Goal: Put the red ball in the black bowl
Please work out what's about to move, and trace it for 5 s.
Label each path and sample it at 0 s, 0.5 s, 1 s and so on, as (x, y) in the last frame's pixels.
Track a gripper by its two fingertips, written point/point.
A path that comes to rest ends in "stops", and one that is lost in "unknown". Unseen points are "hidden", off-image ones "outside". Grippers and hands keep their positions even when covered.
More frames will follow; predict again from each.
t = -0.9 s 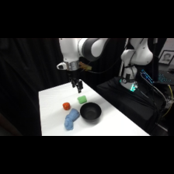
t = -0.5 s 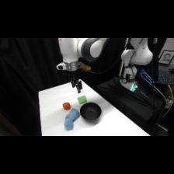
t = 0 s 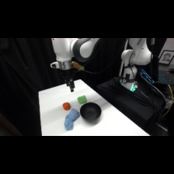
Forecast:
red ball: (66, 106) (66, 106) (66, 106) (66, 106) (66, 106) (66, 106) (66, 105) (65, 103) (64, 99) (67, 96) (74, 97)
gripper: (68, 86)/(72, 91) (64, 90)/(66, 95) (63, 94)/(65, 100) (64, 98)/(65, 105) (65, 101)/(67, 107) (66, 103)/(67, 108) (67, 106)/(67, 107) (66, 105)/(66, 106) (65, 99)/(65, 100) (67, 96)/(67, 97) (75, 97)/(75, 97)

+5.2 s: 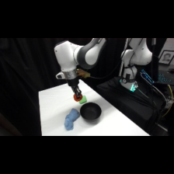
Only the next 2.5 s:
red ball: (78, 97) (84, 101) (88, 105) (90, 107) (90, 110) (91, 113)
gripper: (78, 97)/(78, 98) (84, 101)/(84, 102) (88, 104)/(89, 105) (90, 107)/(90, 107) (88, 106)/(93, 111) (86, 103)/(93, 109)

